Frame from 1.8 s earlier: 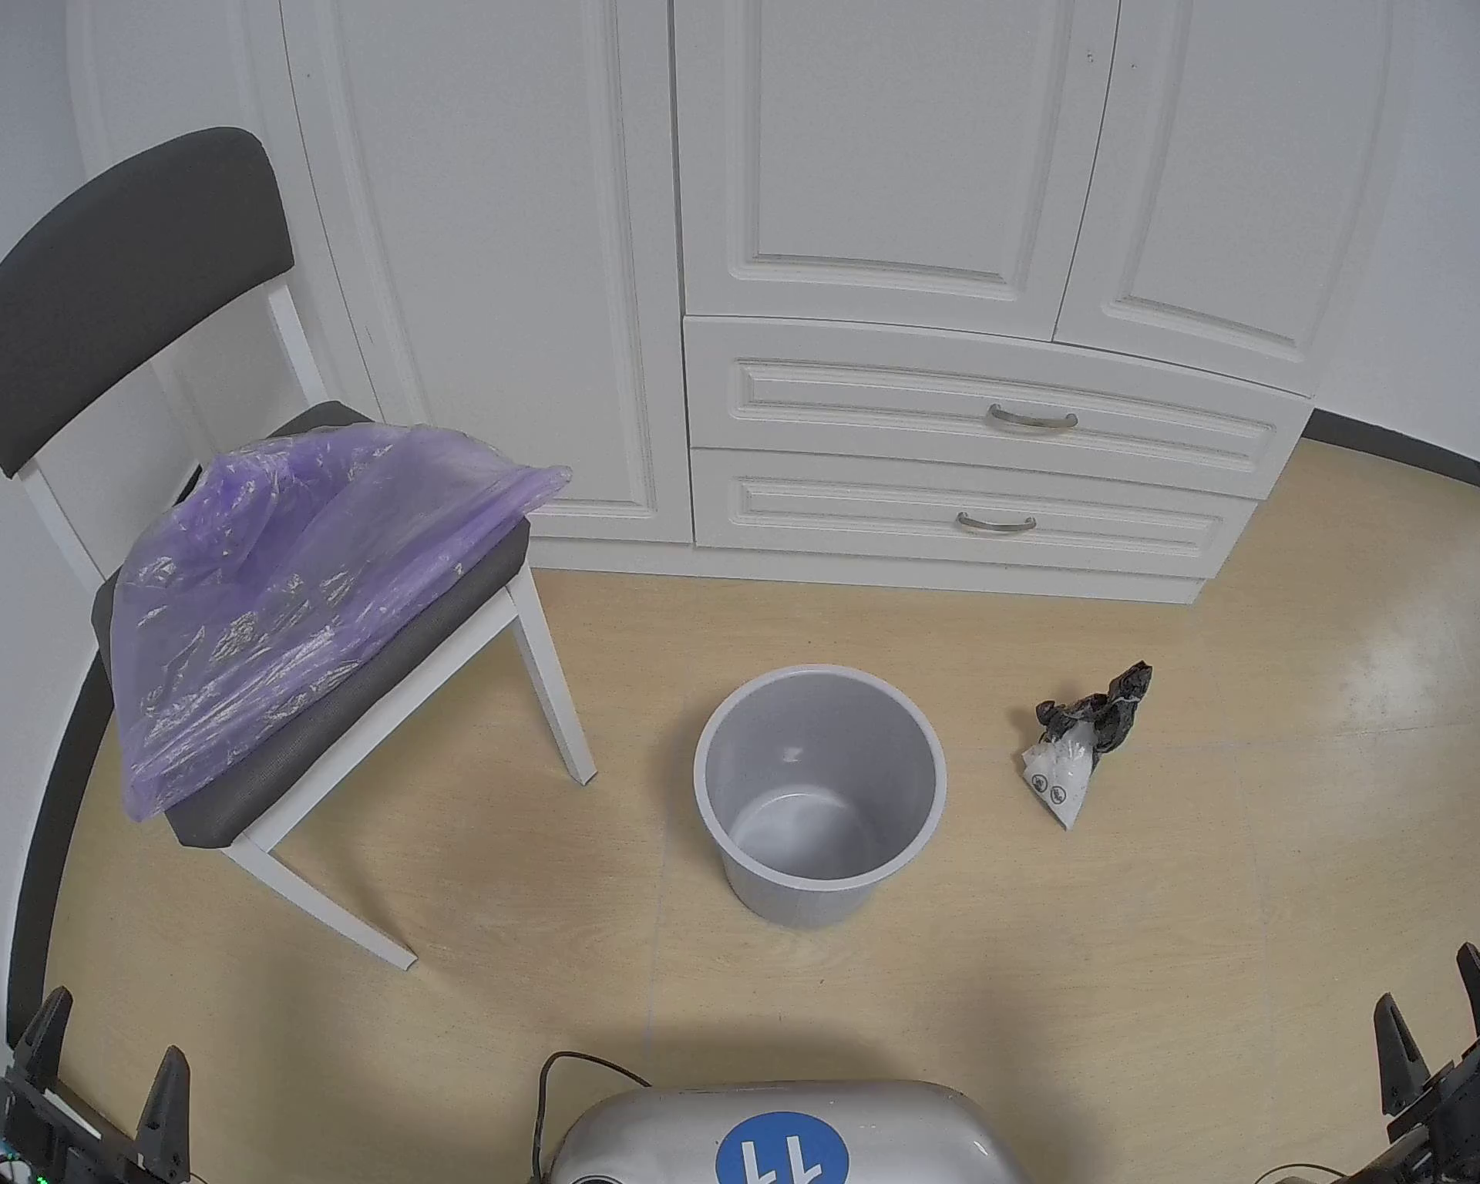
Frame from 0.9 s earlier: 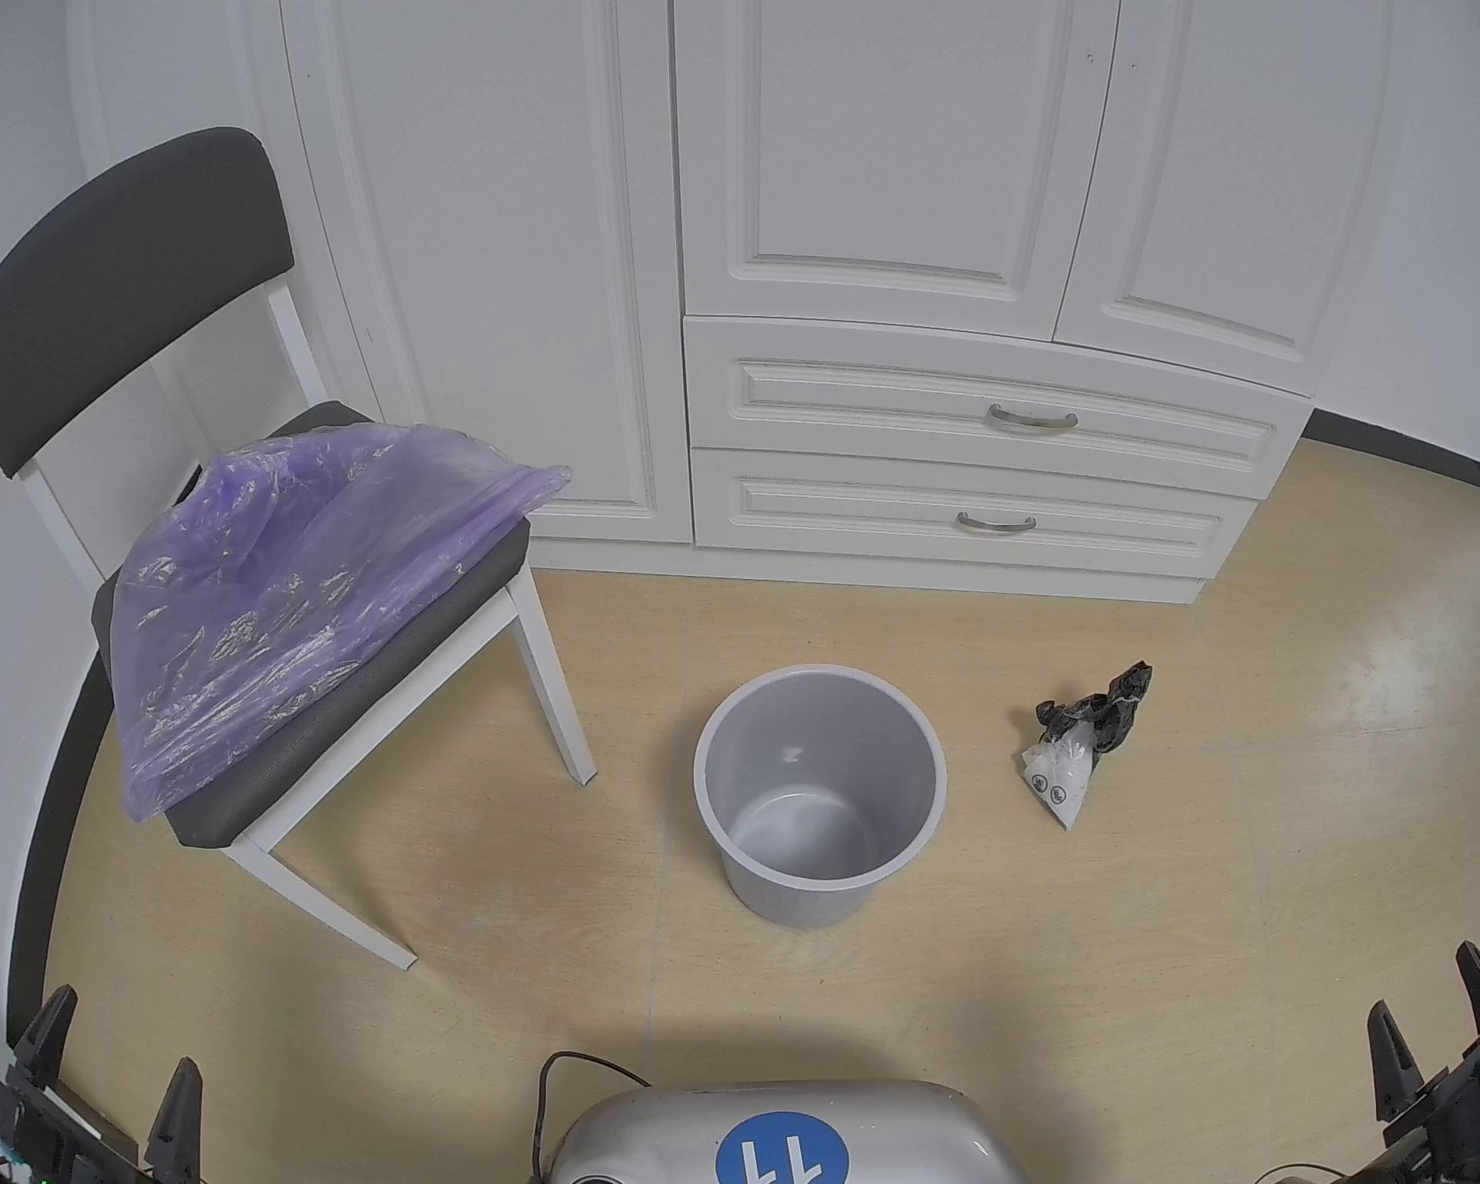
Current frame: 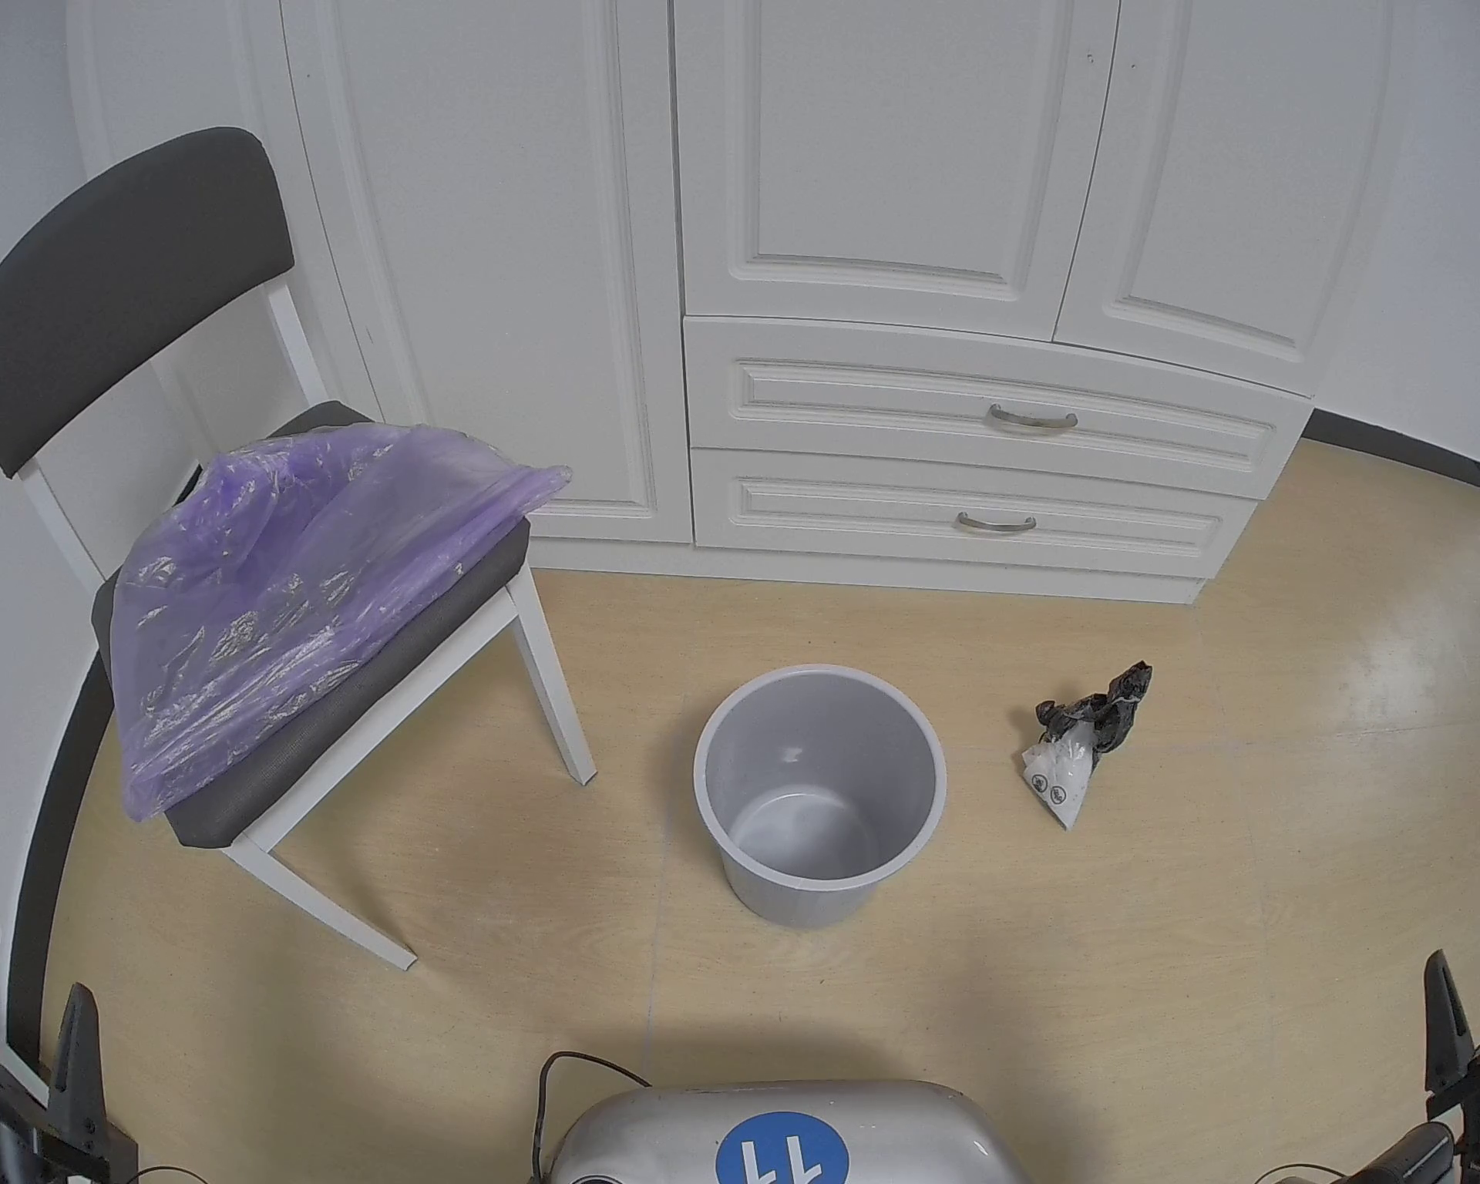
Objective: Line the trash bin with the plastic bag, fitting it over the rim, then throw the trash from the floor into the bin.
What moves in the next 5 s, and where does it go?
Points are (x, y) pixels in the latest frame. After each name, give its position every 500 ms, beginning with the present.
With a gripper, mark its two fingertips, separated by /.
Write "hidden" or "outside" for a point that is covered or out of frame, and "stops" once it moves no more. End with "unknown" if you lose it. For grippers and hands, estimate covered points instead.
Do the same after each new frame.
purple plastic bag: (296, 580) (296, 580) (296, 580) (296, 580) (296, 580) (296, 580) (296, 578) (294, 574) (295, 569) (297, 557) (294, 548)
robot's left gripper: outside/(79, 984) outside/(96, 937) (85, 838)/(200, 898) (94, 779)/(205, 823) (61, 777)/(161, 829) (41, 778)/(136, 827) (54, 763)/(145, 806) (52, 743)/(142, 777) (76, 741)/(168, 764) (55, 689)/(145, 697) (16, 640)/(103, 638)
robot's right gripper: (1435, 956)/outside (1378, 963)/(1459, 887) (1326, 903)/(1413, 793) (1294, 757)/(1384, 673) (1169, 601)/(1281, 580) (1108, 572)/(1229, 564) (1101, 504)/(1222, 516) (1091, 500)/(1214, 512) stops

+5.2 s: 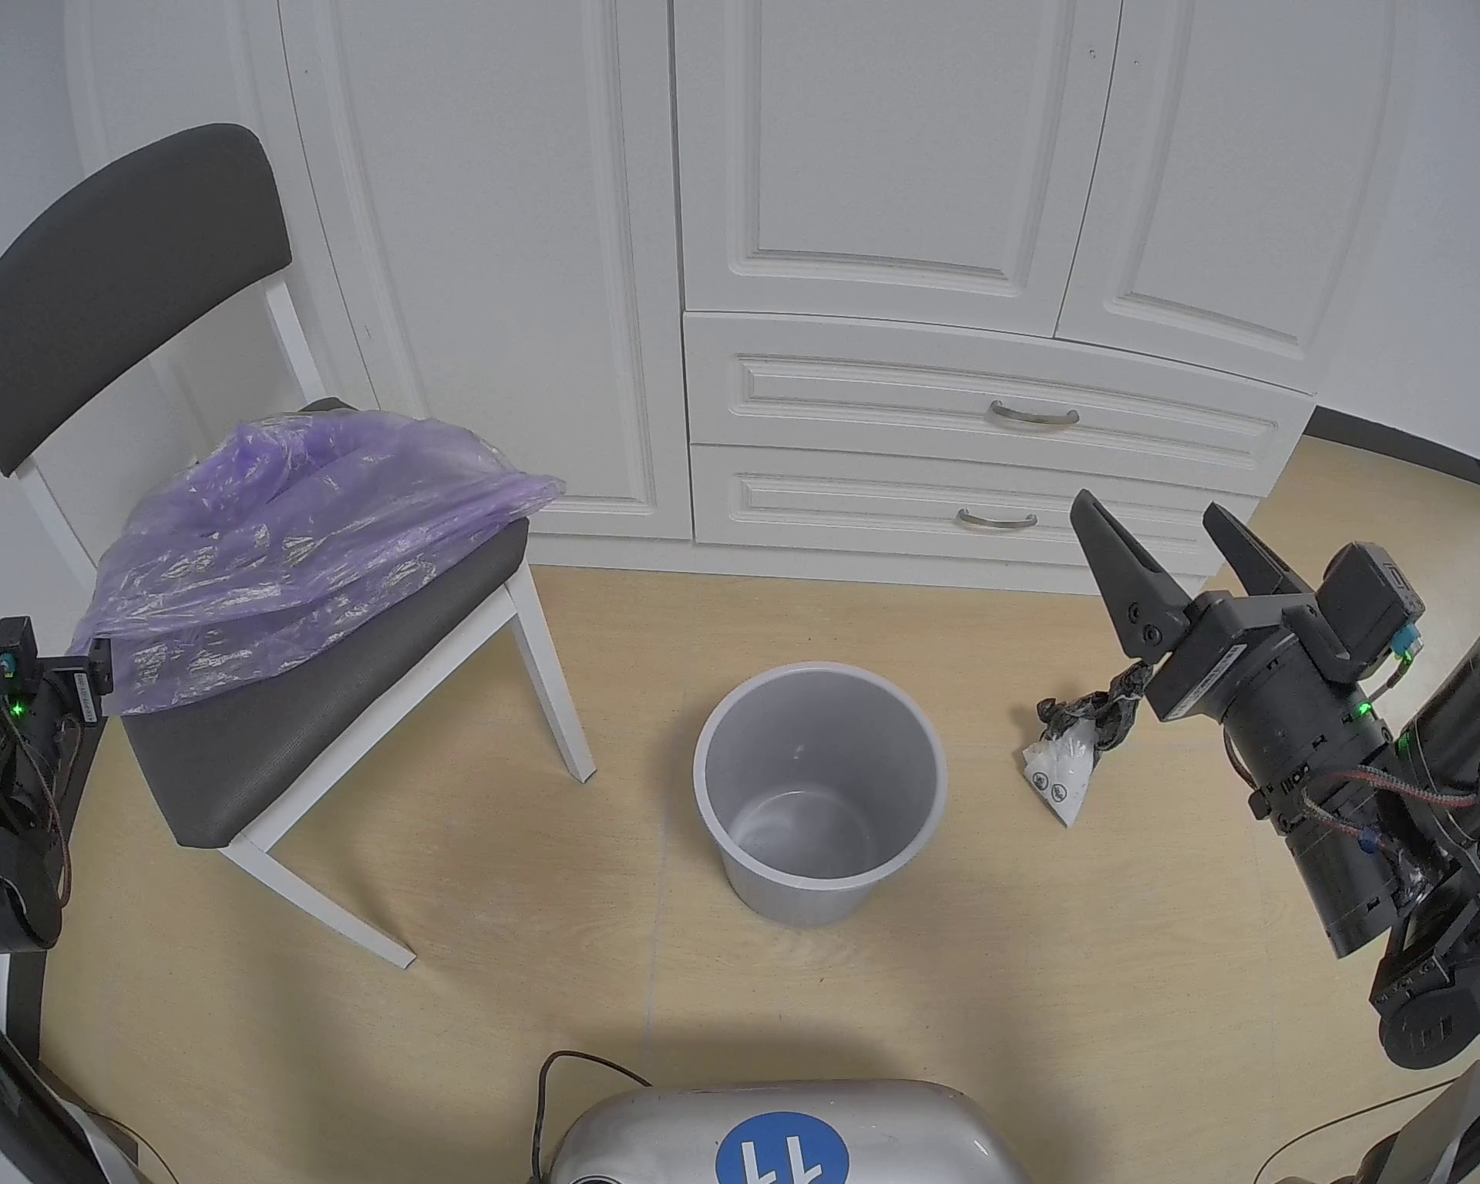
purple plastic bag: (291, 546) (282, 550) (277, 560) (336, 536) (414, 509) (450, 569) (449, 623) (453, 617) (430, 567) (407, 543) (407, 552)
robot's left gripper: (11, 632)/(98, 626) (25, 622)/(71, 619) (64, 586)/(69, 585) (144, 405)/(151, 405) (200, 300)/(208, 299) (208, 263)/(216, 262) (261, 192)/(270, 190) (260, 168)/(270, 166) (227, 142)/(236, 139) (187, 108)/(196, 103) (183, 104)/(192, 100)
robot's right gripper: (1087, 502)/(1211, 513) (1086, 502)/(1210, 513) (1105, 485)/(1230, 494) (1143, 360)/(1274, 386) (1029, 463)/(1184, 485) (916, 618)/(1088, 595) (845, 756)/(1020, 703) (703, 774)/(886, 752) (718, 728)/(899, 780) (648, 783)/(831, 827) (631, 799)/(802, 837)

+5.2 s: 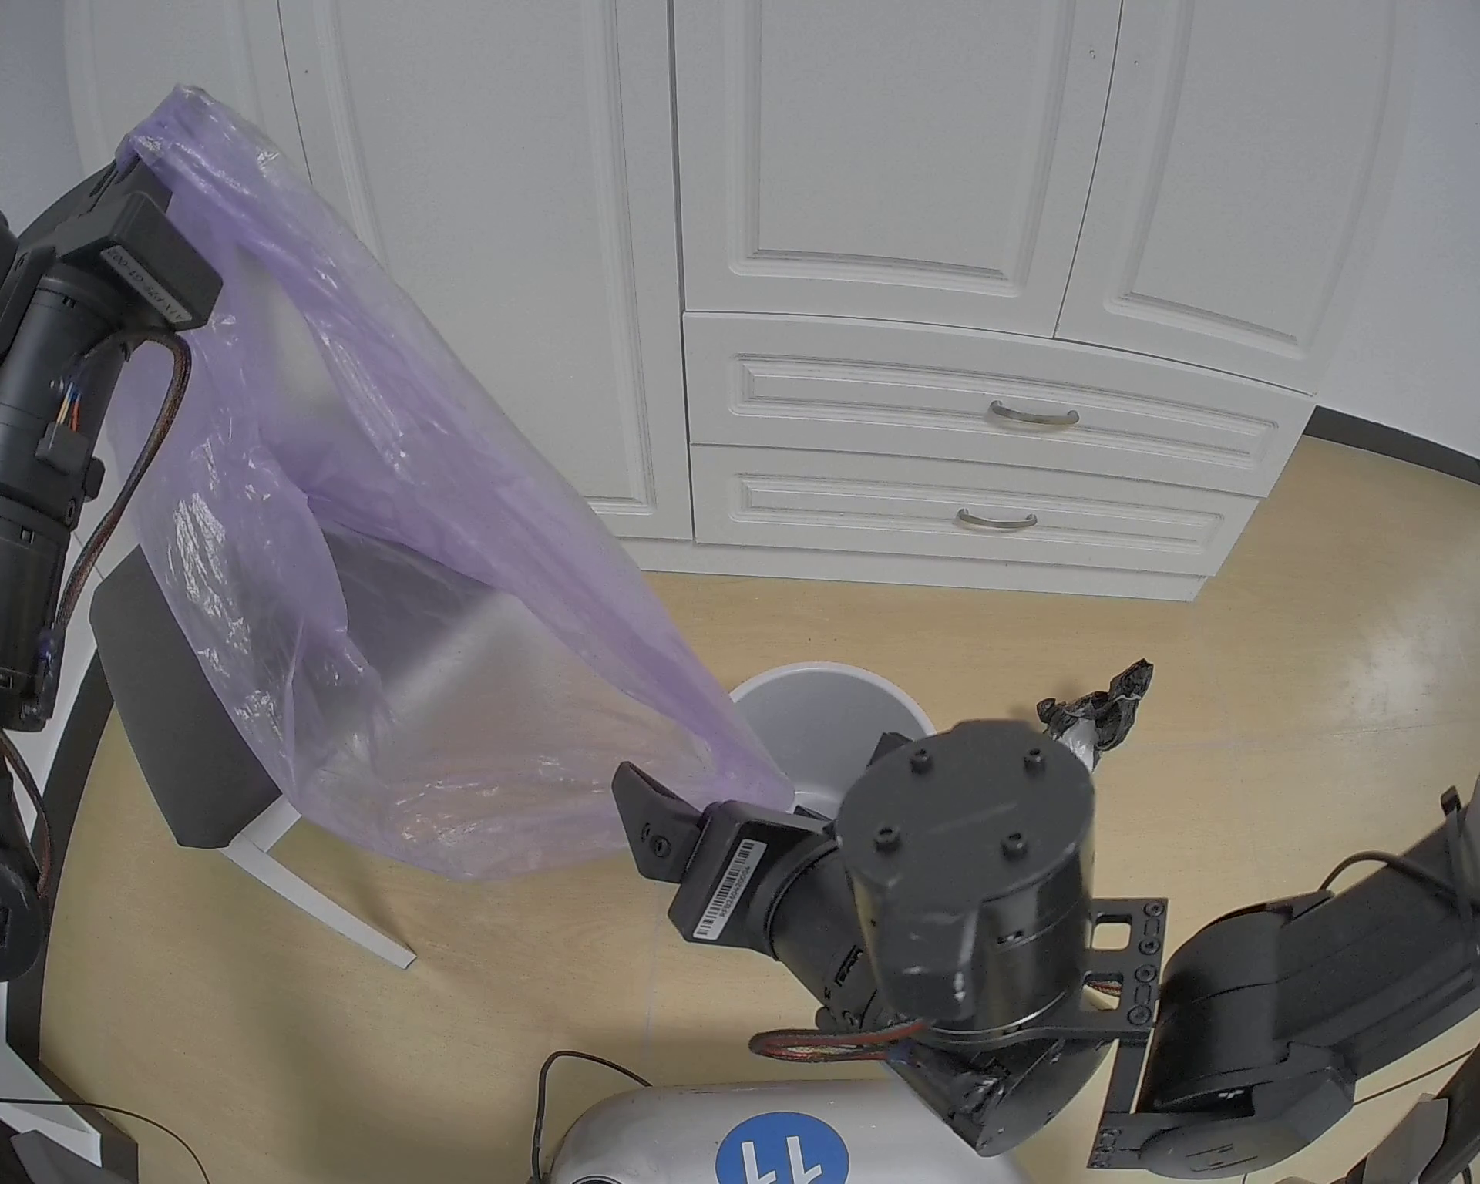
purple plastic bag: (407, 555) (388, 534) (368, 530) (358, 533) (357, 531) (358, 534) (351, 530) (343, 518) (335, 506) (342, 503) (412, 534)
robot's left gripper: (183, 105)/(192, 101) (164, 95)/(172, 90) (145, 82)/(153, 77) (140, 79)/(149, 73) (148, 73)/(157, 68) (144, 71)/(152, 65) (142, 69)/(150, 63) (128, 64)/(136, 58) (100, 59)/(107, 52) (93, 60)/(101, 54) (155, 93)/(163, 88)
robot's right gripper: (630, 773)/(796, 815) (628, 668)/(790, 713) (627, 829)/(795, 798) (645, 789)/(816, 766) (622, 817)/(787, 797) (609, 776)/(774, 772) (604, 776)/(778, 769) (643, 713)/(812, 719) (666, 692)/(830, 704) (708, 661)/(795, 673) (773, 621)/(782, 622)

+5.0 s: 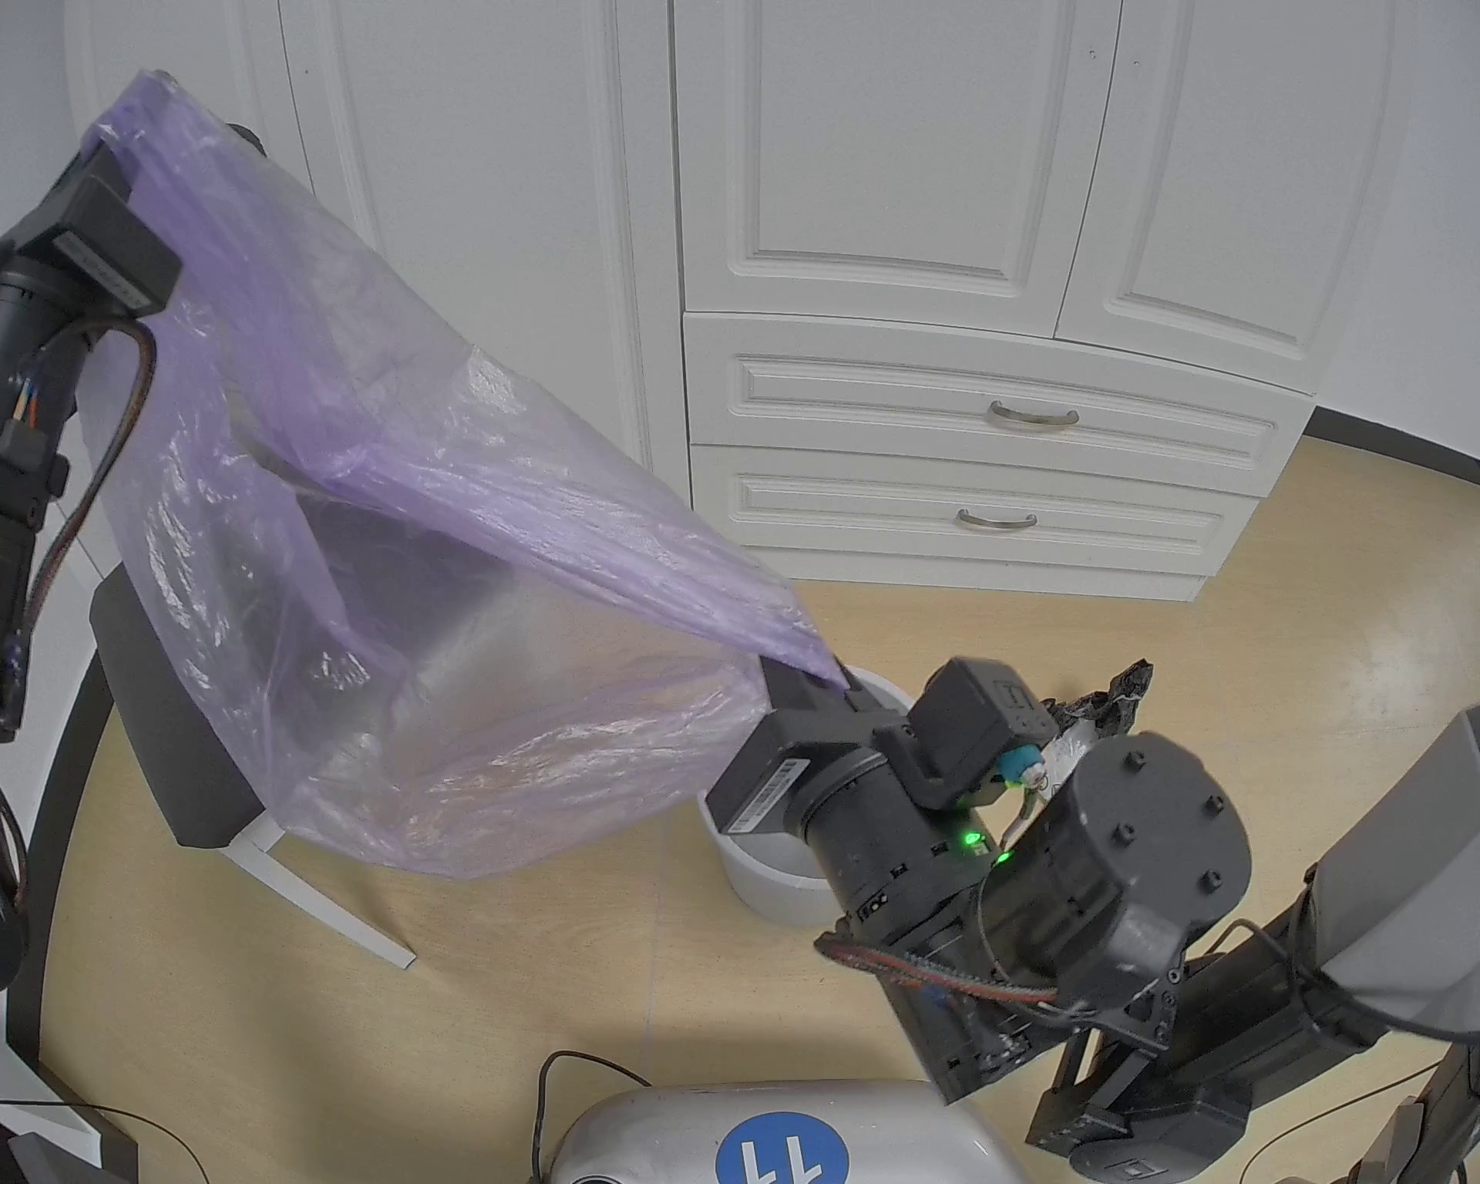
purple plastic bag: (412, 534) (598, 547) (791, 555) (789, 509) (777, 541) (786, 637) (784, 677) (782, 665) (788, 649) (796, 659) (805, 668)
robot's left gripper: (155, 93)/(163, 88) (323, 196)/(333, 194) (425, 330)/(435, 331) (361, 326)/(370, 326) (333, 371)/(342, 372) (416, 506)/(424, 512) (389, 559)/(396, 565) (365, 545)/(372, 550) (362, 539)/(368, 544) (351, 536)/(358, 541) (424, 555)/(431, 560)
robot's right gripper: (773, 621)/(782, 622) (937, 534)/(946, 536) (1147, 470)/(1154, 471) (1223, 506)/(1230, 507) (1207, 566)/(1214, 566) (1215, 592)/(1222, 590) (1242, 587)/(1248, 586) (1253, 599)/(1260, 598) (1256, 606)/(1262, 604) (1265, 615)/(1271, 614) (1239, 601)/(1245, 600)

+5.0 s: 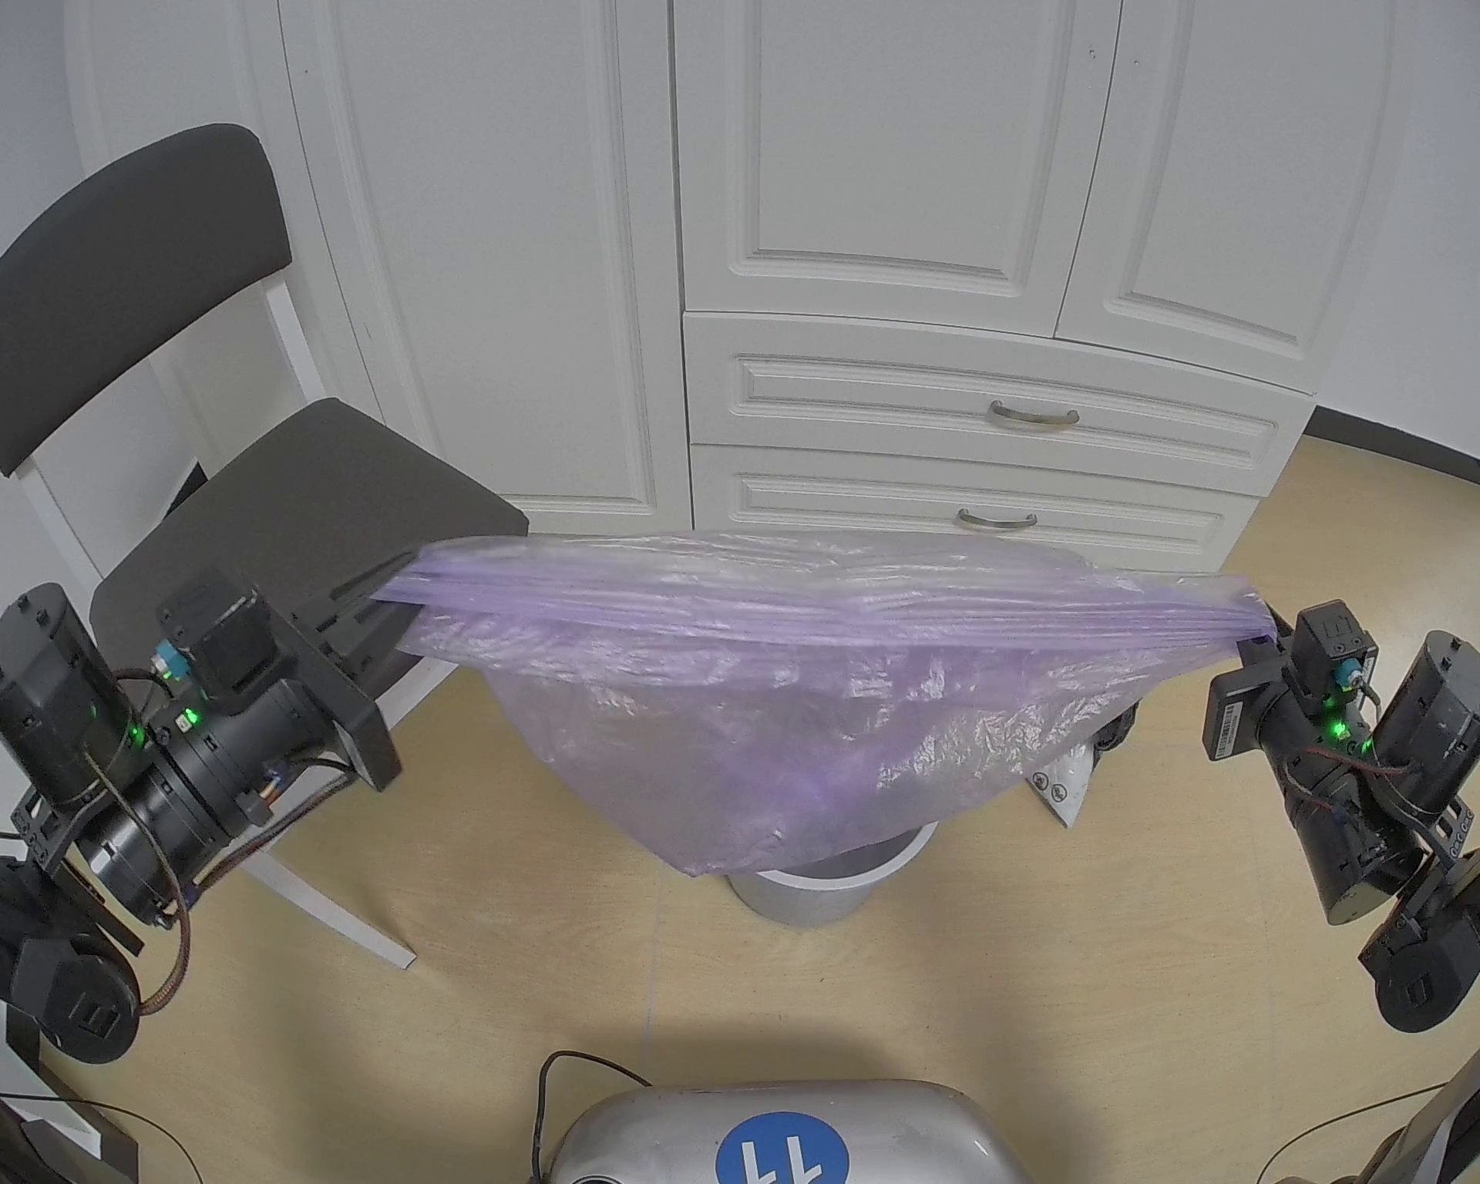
purple plastic bag: (805, 668) (826, 702) (846, 735) (845, 754) (839, 740) (835, 749) (836, 757) (836, 766) (837, 776) stops
robot's left gripper: (424, 555)/(431, 560) (542, 558)/(551, 564) (654, 618)/(663, 624) (754, 666)/(762, 670) (753, 605)/(761, 607) (767, 635)/(774, 636) (778, 651)/(786, 652) (798, 690)/(805, 691) (783, 721)/(790, 722) (771, 739)/(777, 739) (743, 725)/(750, 726)
robot's right gripper: (1239, 601)/(1245, 600) (1187, 624)/(1194, 622) (1072, 666)/(1079, 663) (994, 650)/(1002, 649) (931, 650)/(939, 649) (897, 674)/(904, 674) (906, 675)/(912, 675) (931, 674)/(937, 674) (921, 712)/(926, 713) (907, 748)/(912, 748) (942, 736)/(947, 737)

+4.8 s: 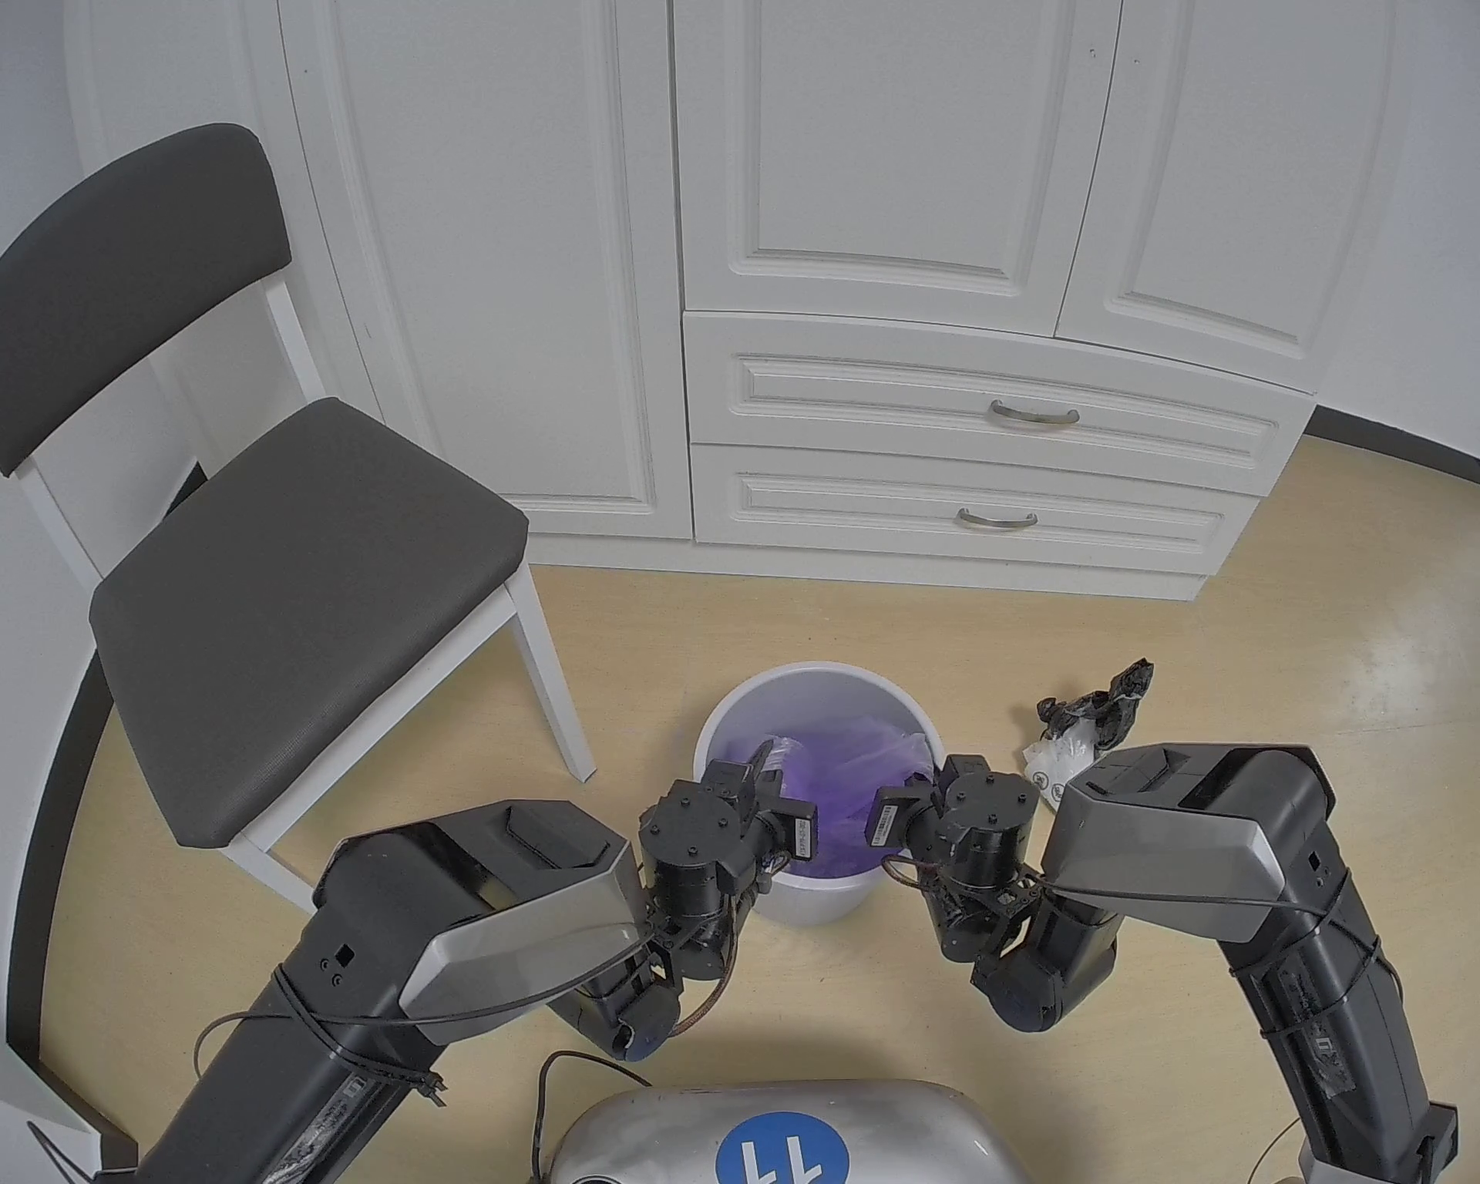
purple plastic bag: (832, 793) (826, 772) (826, 772) (829, 783) (833, 792) (840, 801) (853, 785) (861, 791) (855, 827) (849, 845) (843, 858)
robot's left gripper: (768, 745)/(774, 746) (664, 682)/(670, 683) (618, 693)/(624, 694) (597, 732)/(603, 733) (578, 755)/(583, 757) (576, 763)/(582, 766) (599, 712)/(605, 713) (631, 733)/(636, 733) (604, 794)/(610, 796) (578, 832)/(582, 836) (577, 873)/(582, 876)
robot's right gripper: (915, 755)/(920, 755) (994, 717)/(999, 718) (1030, 746)/(1035, 746) (1068, 768)/(1073, 767) (1097, 800)/(1101, 798) (1128, 815)/(1132, 813) (1136, 792)/(1141, 790) (1137, 797)/(1141, 795) (1127, 866)/(1131, 863) (1140, 896)/(1144, 892) (1136, 920)/(1140, 917)

